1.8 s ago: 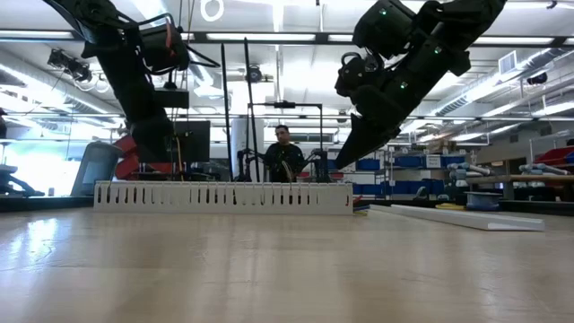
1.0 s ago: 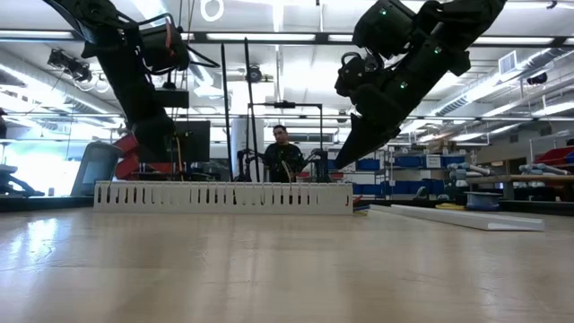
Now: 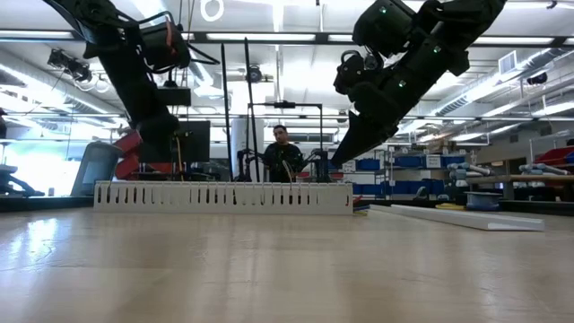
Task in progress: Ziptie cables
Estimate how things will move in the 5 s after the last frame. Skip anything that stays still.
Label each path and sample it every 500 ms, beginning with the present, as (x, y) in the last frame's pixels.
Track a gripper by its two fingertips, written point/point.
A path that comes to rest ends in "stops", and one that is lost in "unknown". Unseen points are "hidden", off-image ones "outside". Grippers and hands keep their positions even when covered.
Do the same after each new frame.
white slotted cable duct: (223, 197) (223, 197) (223, 197) (223, 197) (222, 197) (213, 197) (202, 198) (223, 200) (276, 201) (300, 201) (300, 201)
robot's left gripper: (169, 158)/(169, 158) (183, 150)/(183, 151) (192, 149)/(192, 149) (187, 176)/(187, 176) (162, 196)/(162, 196) (132, 202)/(132, 202) (126, 203)/(126, 202) (184, 205)/(184, 205) (275, 194)/(275, 194) (224, 183)/(224, 183) (244, 171)/(244, 171)
robot's right gripper: (332, 161)/(332, 161) (329, 157)/(329, 157) (325, 153)/(325, 153) (322, 174)/(322, 174) (311, 202)/(311, 202) (322, 200)/(322, 200) (317, 193)/(317, 193) (301, 180)/(301, 180) (309, 191)/(309, 191) (340, 188)/(340, 188) (316, 150)/(316, 150)

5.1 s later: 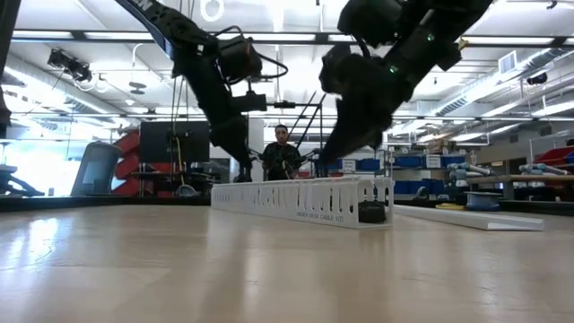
white slotted cable duct: (300, 201) (279, 200) (258, 199) (252, 199) stops
robot's left gripper: (249, 167)/(249, 168) (252, 192)/(252, 192) (187, 202)/(187, 202) (187, 165)/(187, 165) (204, 161)/(204, 161) (258, 158)/(258, 158) (286, 149)/(286, 149) (288, 146)/(289, 145) (293, 138)/(295, 136) (288, 141)/(291, 139) (288, 141)/(291, 140)
robot's right gripper: (318, 158)/(318, 158) (332, 186)/(332, 186) (332, 189)/(332, 189) (351, 157)/(351, 157) (442, 167)/(442, 167) (473, 183)/(473, 183) (462, 184)/(462, 184) (444, 175)/(444, 175) (422, 185)/(431, 186) (422, 215)/(432, 215) (418, 214)/(418, 214)

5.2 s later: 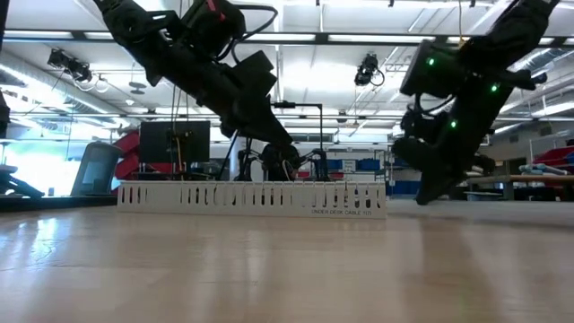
long white duct cover: (466, 211) (448, 179) (446, 174) (436, 177) (431, 175) (426, 175) (423, 175) (424, 173) (420, 177) (416, 178) (415, 173)
robot's left gripper: (287, 142)/(290, 140) (285, 145)/(288, 144) (281, 154)/(284, 152) (284, 149)/(290, 136) (281, 150)/(287, 137) (283, 147)/(288, 133) (285, 139)/(285, 139) (286, 135)/(286, 135) (264, 164)/(264, 164) (258, 143)/(258, 143) (246, 142)/(246, 142)
robot's right gripper: (419, 202)/(419, 202) (418, 172)/(418, 172) (425, 166)/(425, 166) (411, 165)/(411, 165) (401, 159)/(401, 159) (392, 159)/(392, 159) (392, 159)/(392, 159) (392, 134)/(395, 137) (428, 138)/(431, 143) (439, 149)/(443, 154) (440, 148)/(441, 153)

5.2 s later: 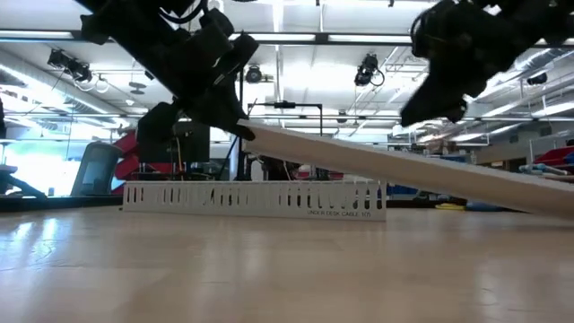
long white duct cover: (414, 171) (427, 171) (442, 171) (453, 172) stops
robot's left gripper: (251, 138)/(251, 138) (272, 126)/(272, 126) (319, 147)/(319, 147) (337, 146)/(337, 146) (337, 146)/(337, 146) (337, 145)/(337, 146) (338, 144)/(337, 147) (340, 135)/(335, 146) (323, 149)/(317, 160) (297, 131)/(295, 138) (285, 132)/(284, 127)
robot's right gripper: (404, 115)/(403, 121) (346, 97)/(345, 108) (343, 123)/(344, 133) (350, 138)/(352, 147) (350, 153)/(353, 161) (352, 155)/(353, 162) (355, 159)/(356, 165) (356, 160)/(357, 166) (359, 161)/(359, 168) stops

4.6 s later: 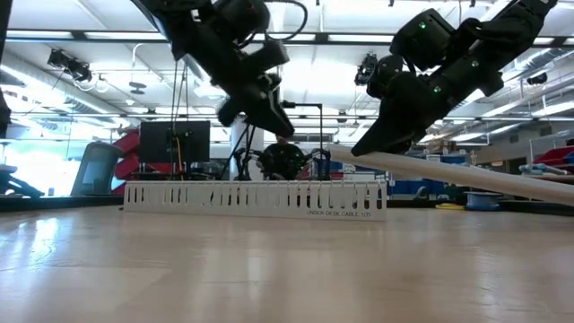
white slotted cable duct: (256, 200) (256, 200) (256, 200) (256, 200) (256, 200) (256, 200) (237, 199) (207, 198) (183, 196) (153, 188) (154, 188)
robot's left gripper: (293, 131)/(291, 135) (283, 134)/(281, 129) (291, 147)/(289, 138) (307, 170)/(304, 159) (330, 188)/(327, 185) (346, 184)/(344, 183) (334, 193)/(333, 193) (290, 200)/(285, 202) (275, 190)/(269, 191) (254, 175)/(251, 174) (261, 167)/(258, 163)

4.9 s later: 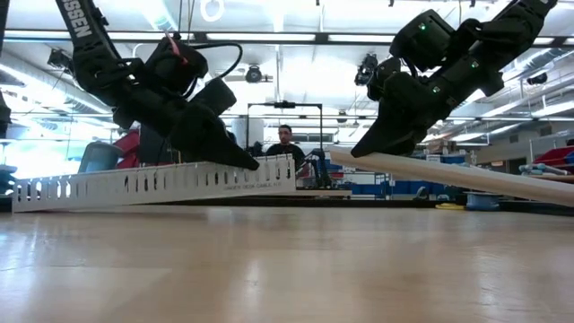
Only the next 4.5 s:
white slotted cable duct: (154, 185) (155, 198) stops
long white duct cover: (453, 175) (453, 175) (453, 175) (445, 183) (438, 191) (433, 195) (430, 197) stops
robot's left gripper: (261, 167)/(258, 164) (269, 163)/(266, 157) (286, 185)/(285, 183) (283, 190)/(282, 189) (284, 189)/(282, 188) (283, 190)/(281, 188) (284, 189)/(282, 187) (285, 188)/(283, 186) (285, 185)/(282, 182) (271, 195)/(266, 192)
robot's right gripper: (363, 165)/(364, 173) (363, 165)/(364, 173) (362, 164)/(363, 172) (362, 162)/(363, 171) (352, 182)/(347, 186) (321, 177)/(318, 175) (316, 185)/(314, 183) (312, 181)/(311, 181) stops

